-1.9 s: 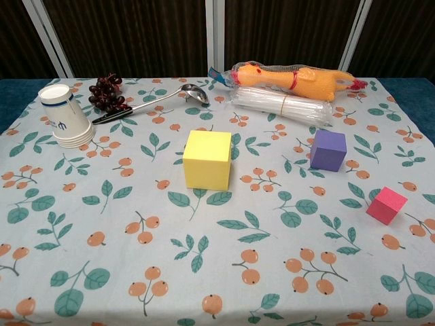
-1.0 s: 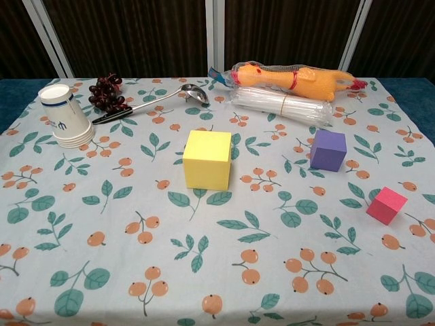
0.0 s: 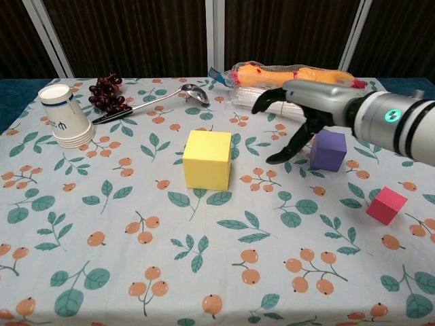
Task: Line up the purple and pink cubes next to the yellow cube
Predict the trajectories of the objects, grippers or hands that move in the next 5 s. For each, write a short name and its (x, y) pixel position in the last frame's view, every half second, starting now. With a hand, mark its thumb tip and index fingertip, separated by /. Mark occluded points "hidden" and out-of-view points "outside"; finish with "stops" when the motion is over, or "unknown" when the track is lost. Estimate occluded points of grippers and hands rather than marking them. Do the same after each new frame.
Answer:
large yellow cube: (207, 160) (207, 160) (208, 150) (208, 143) stops
purple cube: (328, 150) (328, 150) hidden hidden hidden (328, 150) (328, 150) (327, 151) (297, 135) (261, 140) (247, 144)
five-fingered robot hand: (268, 161)/(254, 112) (223, 172)/(213, 122) (220, 162)/(210, 119) (220, 155)/(210, 115) (225, 156)/(213, 102) (316, 137)/(302, 88) (352, 164)/(337, 124) (337, 161)/(330, 134) (309, 145)/(299, 119) (272, 148)/(263, 123) (258, 151)/(248, 127)

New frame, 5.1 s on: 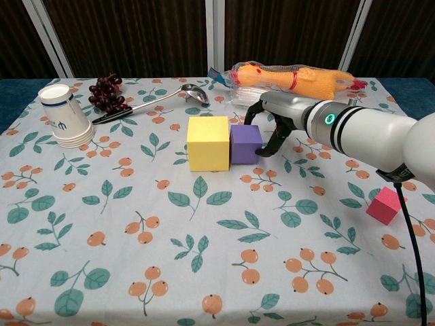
small pink cube: (387, 205) (387, 205) (387, 205) (387, 205) (387, 205) (387, 205) (387, 205) (386, 204) (379, 198) (336, 147) (284, 142)
five-fingered robot hand: (257, 151)/(246, 128) (251, 153)/(241, 128) (249, 151)/(237, 127) (248, 152)/(235, 126) (262, 146)/(247, 118) (340, 151)/(311, 119) (409, 208)/(360, 169) (410, 217)/(366, 183) (389, 206)/(368, 189) (341, 155)/(329, 134) (287, 148)/(279, 129)

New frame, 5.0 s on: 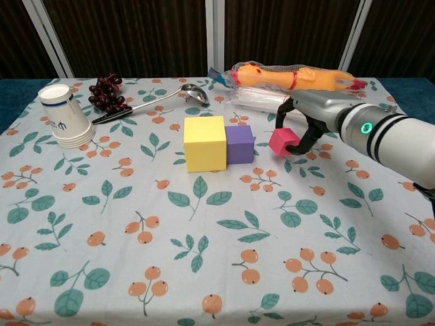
large yellow cube: (205, 143) (205, 143) (205, 143) (205, 143) (205, 143) (205, 143) (205, 143) (203, 143) (196, 143) stops
purple cube: (239, 144) (239, 144) (239, 144) (239, 144) (239, 144) (239, 144) (239, 144) (237, 144) (229, 143) stops
small pink cube: (284, 142) (271, 139) (266, 143) (263, 147) (263, 147) (263, 147) (262, 147) (260, 147) (252, 147) stops
five-fingered robot hand: (287, 148)/(279, 129) (274, 145)/(266, 128) (268, 149)/(262, 131) (265, 148)/(256, 124) (300, 158)/(284, 134) (291, 169)/(276, 143) (288, 178)/(273, 151) (285, 178)/(271, 153) (277, 177)/(264, 151) (315, 145)/(298, 119) outside

